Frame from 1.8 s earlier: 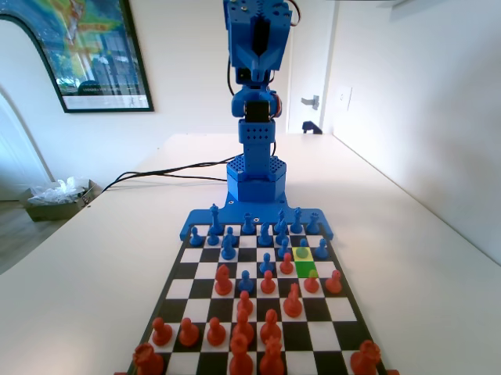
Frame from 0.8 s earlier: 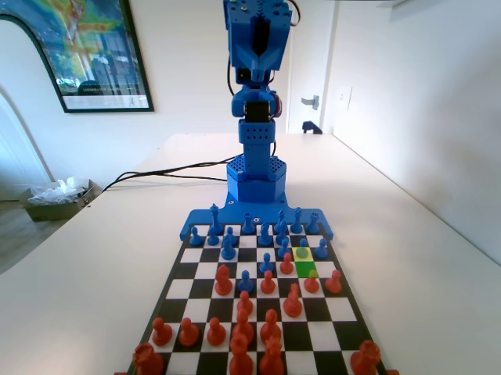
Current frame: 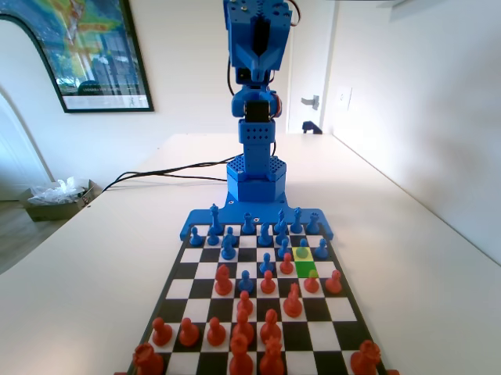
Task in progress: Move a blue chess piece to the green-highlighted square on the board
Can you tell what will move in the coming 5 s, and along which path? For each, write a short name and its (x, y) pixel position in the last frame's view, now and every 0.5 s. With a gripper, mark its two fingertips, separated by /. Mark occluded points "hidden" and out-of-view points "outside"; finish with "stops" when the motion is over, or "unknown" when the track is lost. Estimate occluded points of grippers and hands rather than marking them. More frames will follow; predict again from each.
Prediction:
gripper: (252, 100)/(252, 100) (252, 100)/(252, 100) (256, 87)/(256, 87) (269, 76)/(269, 76) (292, 141)/(292, 141) (302, 190)/(305, 190) (299, 224)/(304, 225) (296, 243)/(304, 244) (298, 250)/(305, 250) (300, 253)/(307, 253) (295, 254)/(302, 255)

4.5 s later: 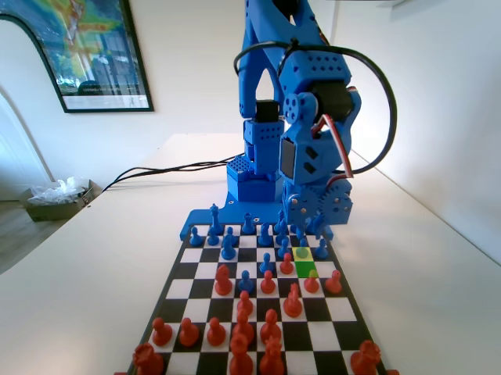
blue pawn: (302, 249) (302, 249) (302, 249) (302, 249) (302, 249) (303, 249) (305, 245) (308, 248) (306, 262) stops
gripper: (300, 253)/(307, 253) (295, 254)/(302, 255) (293, 255)/(301, 256) (296, 255)/(302, 255) (295, 258)/(302, 258) (296, 258)/(298, 258) (296, 252)/(298, 252) (300, 260)/(302, 260) (298, 272)/(300, 272) (302, 275)/(304, 275) (302, 277)/(304, 277)

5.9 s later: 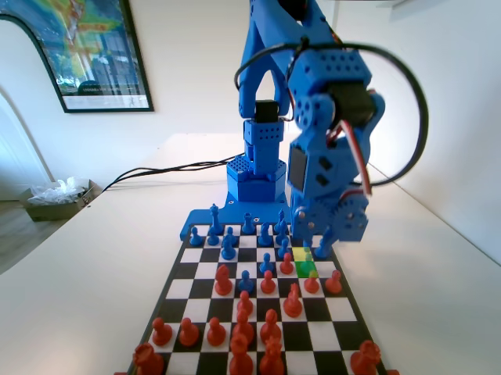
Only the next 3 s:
gripper: (308, 257)/(314, 257) (308, 198)/(308, 198) (273, 123)/(274, 123) (253, 116)/(253, 116) (249, 98)/(249, 98) stops

